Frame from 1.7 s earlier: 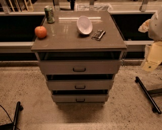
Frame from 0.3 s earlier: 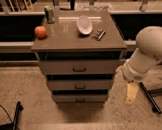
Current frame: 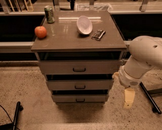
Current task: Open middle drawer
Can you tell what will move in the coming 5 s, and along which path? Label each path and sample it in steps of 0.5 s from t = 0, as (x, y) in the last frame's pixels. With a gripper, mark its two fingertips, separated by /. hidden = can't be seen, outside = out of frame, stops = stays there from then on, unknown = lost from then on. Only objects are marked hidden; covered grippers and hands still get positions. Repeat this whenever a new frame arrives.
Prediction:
robot gripper: (113, 76)/(127, 108) (109, 75)/(124, 107) (94, 77)/(110, 110) (75, 82)/(90, 116) (69, 82)/(83, 116) (71, 82)/(83, 113) (72, 84)/(81, 112) (72, 85)/(78, 112) (74, 83)/(79, 108) (76, 80)/(80, 103) (78, 78)/(80, 100)

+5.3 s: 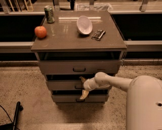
gray drawer with black handle: (80, 83) (80, 83) (80, 83) (80, 84) (80, 85) (80, 87) (80, 90) (80, 92) stops
robot gripper: (80, 77)/(80, 99) (79, 77)/(79, 97) (79, 78)/(79, 94) (78, 79)/(78, 95) (77, 82)/(77, 99) (75, 87)/(77, 103) (75, 93)/(77, 108) (75, 94)/(78, 110) (75, 92)/(78, 106) (76, 87)/(78, 98) (77, 83)/(78, 90)

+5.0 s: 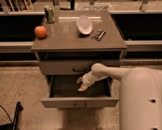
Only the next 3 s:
gray drawer with black handle: (80, 92) (80, 92) (80, 93) (80, 94) (80, 95) (80, 96) (80, 98)
robot gripper: (77, 83)/(78, 90) (77, 90)/(78, 93) (77, 95)/(78, 96) (76, 98)/(77, 100) (75, 101)/(76, 102) (75, 103)/(76, 105) (75, 105)/(76, 107)

